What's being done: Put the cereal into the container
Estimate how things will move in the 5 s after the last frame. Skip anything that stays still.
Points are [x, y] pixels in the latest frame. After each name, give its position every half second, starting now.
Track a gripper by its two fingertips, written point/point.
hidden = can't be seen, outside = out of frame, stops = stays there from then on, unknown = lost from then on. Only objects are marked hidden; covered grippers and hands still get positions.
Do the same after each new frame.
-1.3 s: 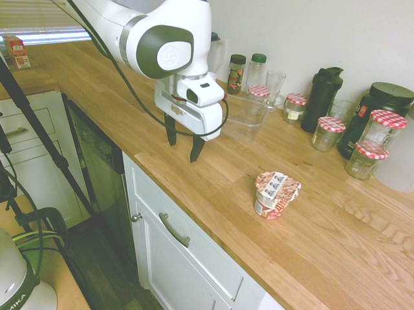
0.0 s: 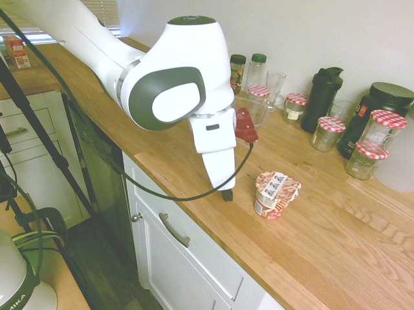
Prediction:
cereal cup: [275, 196] [277, 196] [291, 196] [302, 192] [303, 191] [301, 180] [286, 132] [254, 90] [239, 86] [231, 96] [232, 107]
gripper: [230, 199]/[227, 172] [258, 212]/[254, 184] [286, 206]/[278, 180] [297, 200]/[286, 176] [297, 200]/[286, 177] [297, 193]/[290, 178] [296, 155]/[288, 141] [247, 87]/[241, 82] [232, 82]/[227, 80] [228, 91]/[222, 88] [233, 107]/[226, 103]

